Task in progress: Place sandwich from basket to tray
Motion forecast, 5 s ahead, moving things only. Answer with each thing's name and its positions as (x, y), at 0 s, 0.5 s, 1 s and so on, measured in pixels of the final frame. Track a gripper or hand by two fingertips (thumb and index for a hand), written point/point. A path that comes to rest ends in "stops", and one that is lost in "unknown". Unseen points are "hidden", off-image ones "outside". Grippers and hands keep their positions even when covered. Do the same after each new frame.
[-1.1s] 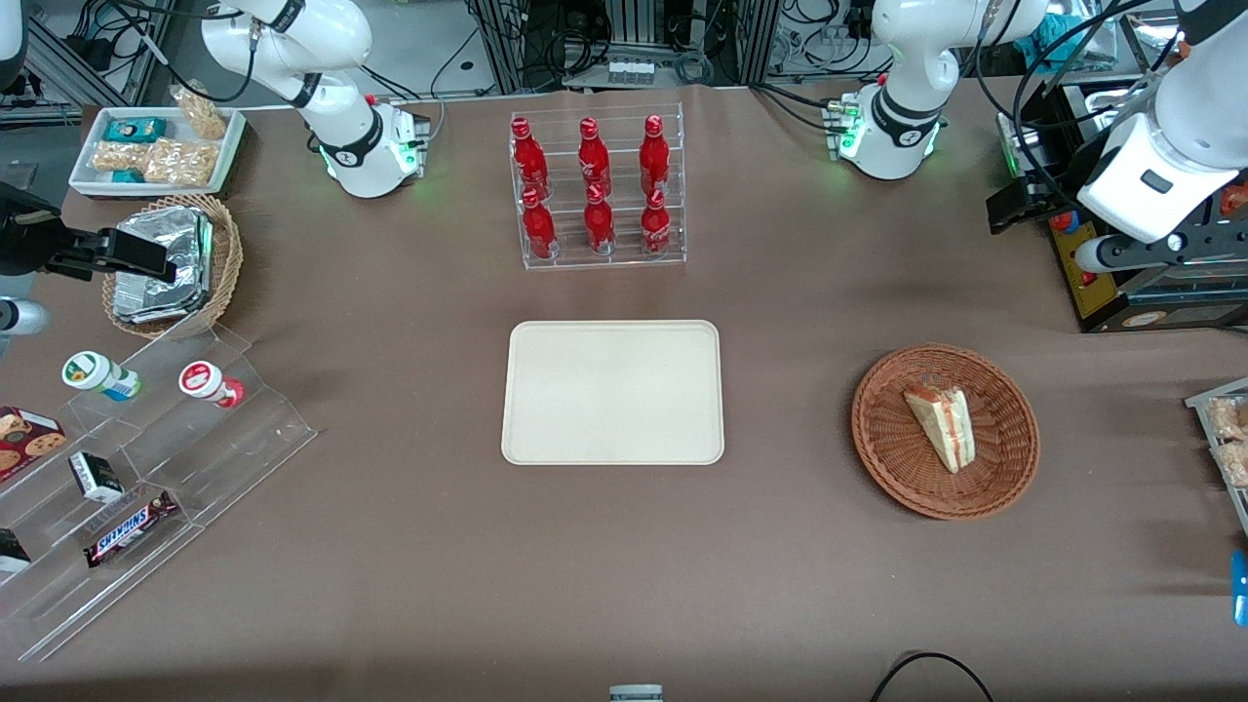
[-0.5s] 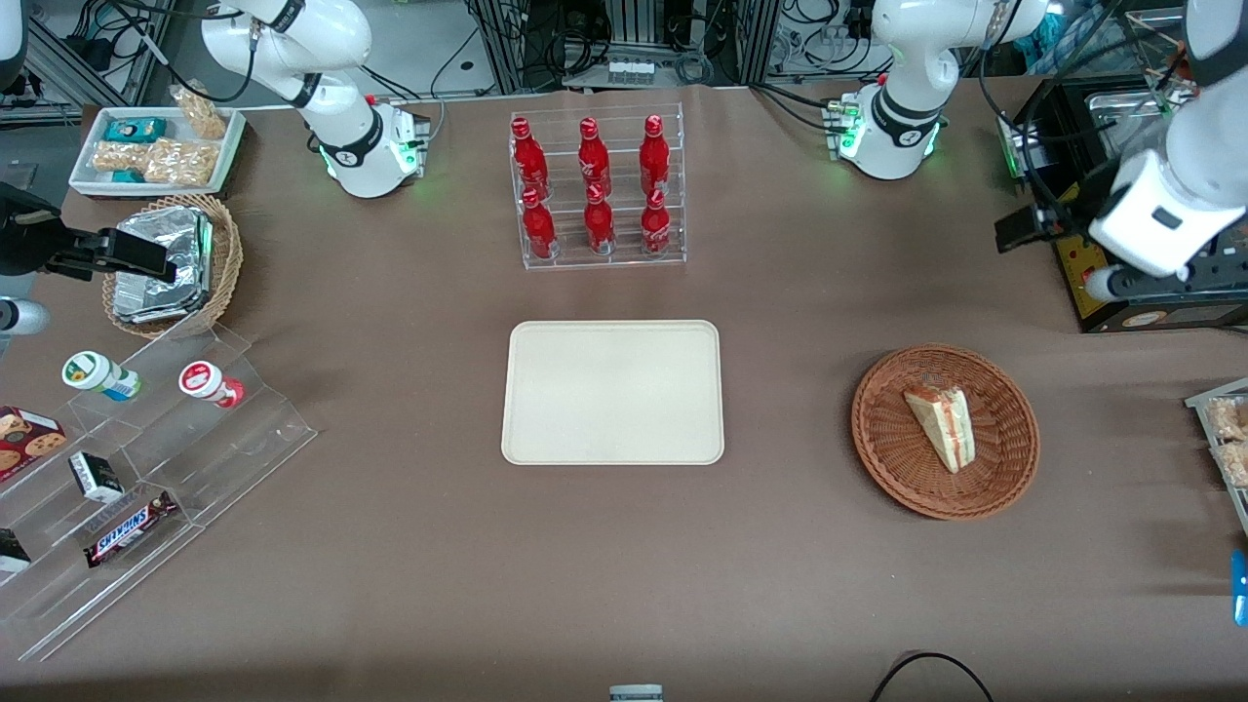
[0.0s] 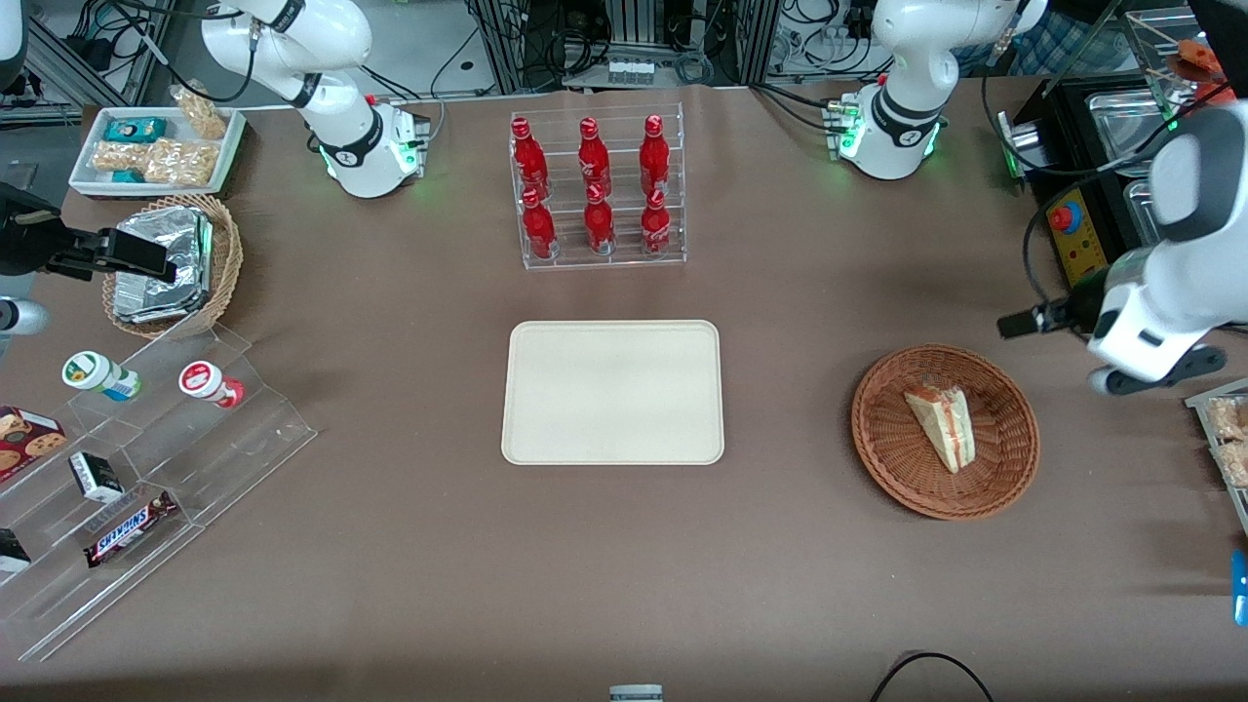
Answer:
wedge sandwich: (942, 425) (942, 425) (942, 425) (942, 425) (942, 425) (943, 427) (944, 429) (844, 408) hidden hidden hidden
human hand: outside outside outside outside (441, 21)/(433, 35) (302, 39)/(296, 54) (116, 62)/(112, 79) outside outside outside outside
gripper: (1005, 326)/(1069, 308) (970, 387)/(1020, 368) (952, 417)/(996, 394) (960, 430)/(1003, 405) (933, 432)/(977, 409) (931, 431)/(958, 416) (944, 428)/(954, 423) (835, 401)/(844, 398) (698, 380)/(707, 379) (650, 377)/(660, 377) (620, 366)/(632, 367)

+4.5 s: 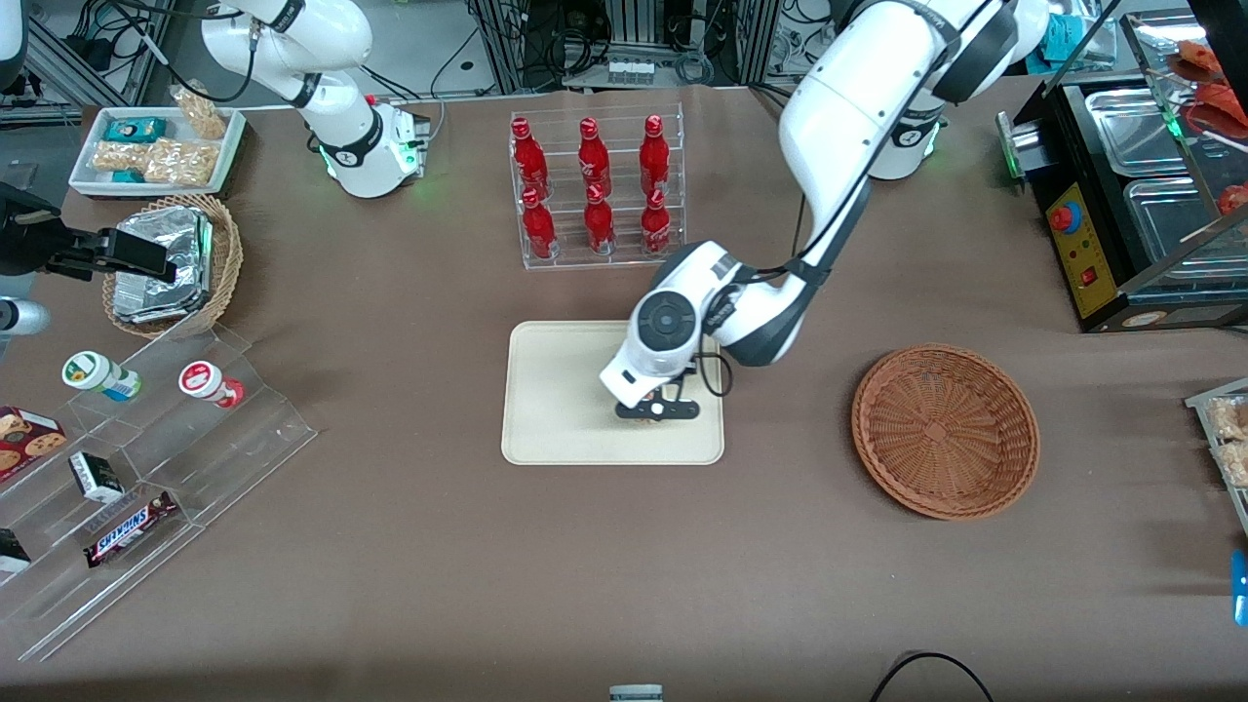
gripper: (646, 375)/(656, 375) (619, 367)/(632, 367) (603, 378)/(650, 377) (657, 413)/(713, 405) (795, 398)/(862, 386) (933, 326)/(1009, 317) (1016, 283)/(1097, 273) (1019, 270)/(1102, 260) (1022, 250)/(1104, 241) (1031, 242)/(1112, 232) (1028, 241)/(1109, 232)

